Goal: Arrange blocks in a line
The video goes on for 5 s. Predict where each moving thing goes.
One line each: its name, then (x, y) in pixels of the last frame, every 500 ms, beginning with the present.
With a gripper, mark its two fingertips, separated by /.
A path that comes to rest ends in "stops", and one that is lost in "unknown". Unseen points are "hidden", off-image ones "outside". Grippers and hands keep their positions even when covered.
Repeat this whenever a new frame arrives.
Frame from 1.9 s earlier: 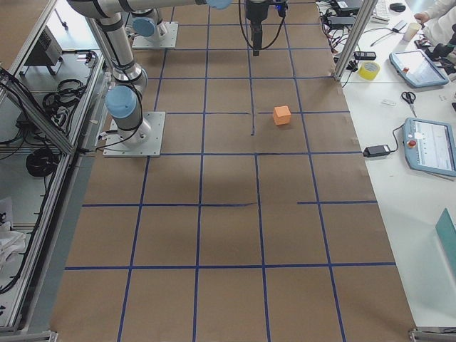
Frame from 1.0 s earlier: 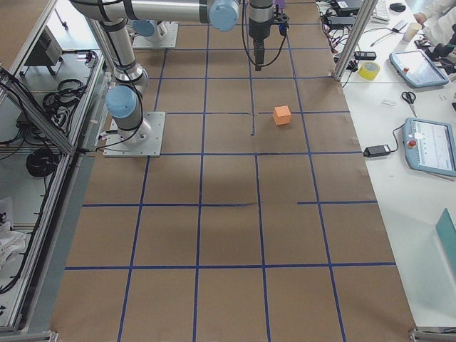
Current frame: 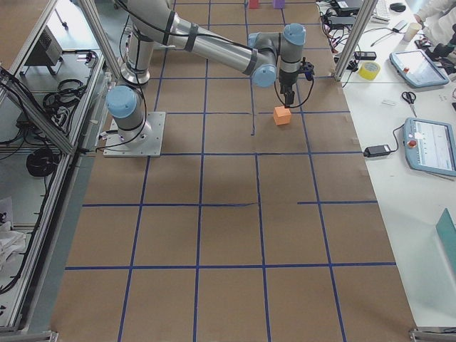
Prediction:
orange block: (281, 115) (281, 115) (283, 104) (284, 91) (283, 81) (278, 75) (273, 69) stops
robot's right gripper: (282, 92)/(286, 106) (283, 104)/(288, 117) (280, 109)/(284, 121) (285, 101)/(288, 109) (282, 75)/(283, 82) (277, 69)/(277, 75) (273, 67)/(273, 73) (272, 67)/(272, 74) (272, 66)/(272, 73) (275, 57)/(277, 68) (281, 64)/(285, 76)

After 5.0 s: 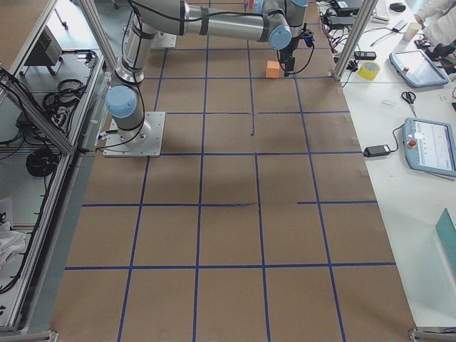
orange block: (273, 69) (273, 69) (273, 69) (273, 69) (273, 69) (273, 69) (273, 69) (277, 54) (282, 38) (285, 29) hidden
robot's left gripper: outside (265, 8)/(269, 17) (274, 29)/(276, 38) (275, 44)/(276, 54) (275, 53)/(276, 64) (273, 59)/(275, 69) (273, 62)/(274, 72) (273, 65)/(274, 71) (281, 43)/(283, 49) (283, 15)/(287, 20) outside/(280, 2)
robot's right gripper: (281, 63)/(286, 75) (269, 57)/(274, 70) (252, 43)/(253, 56) (250, 44)/(248, 57) (257, 42)/(255, 55) (257, 41)/(255, 54) (258, 34)/(256, 49) (256, 34)/(257, 49) (254, 33)/(256, 48) (253, 35)/(256, 49) (252, 31)/(254, 46)

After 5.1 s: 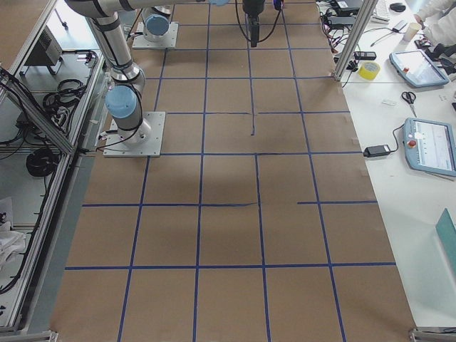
robot's left gripper: outside/(280, 1) outside outside outside outside outside outside/(267, 2) stops

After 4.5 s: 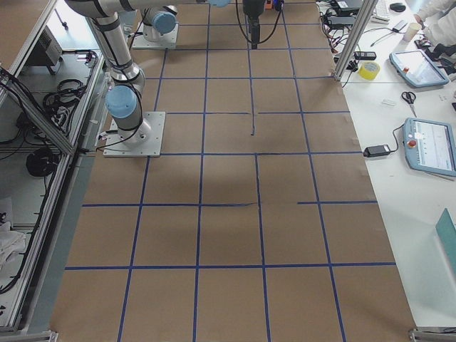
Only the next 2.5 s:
robot's left gripper: (267, 0)/(267, 4) outside/(268, 4) outside outside outside outside

